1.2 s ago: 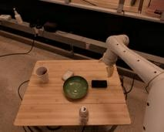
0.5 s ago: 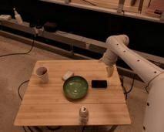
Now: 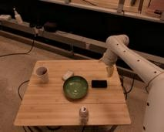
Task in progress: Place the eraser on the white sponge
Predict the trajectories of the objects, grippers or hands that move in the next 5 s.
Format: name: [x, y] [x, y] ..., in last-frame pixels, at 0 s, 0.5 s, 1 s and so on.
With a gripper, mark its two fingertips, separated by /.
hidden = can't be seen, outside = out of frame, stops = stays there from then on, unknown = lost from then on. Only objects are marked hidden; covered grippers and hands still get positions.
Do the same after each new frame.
black rectangular eraser: [99, 84] [99, 84] [99, 84] [99, 84] [99, 84] [100, 85] [98, 78] [84, 69] [74, 66] [70, 68] [67, 71]
robot's right gripper: [109, 77]/[100, 65] [109, 77]/[100, 65] [109, 79]/[100, 66] [108, 88]/[100, 75] [104, 92]/[97, 80] [102, 88]/[100, 85] [98, 79]/[97, 79] [84, 71]/[84, 70] [75, 68]/[74, 67] [70, 71]/[69, 70] [68, 72]/[67, 72]

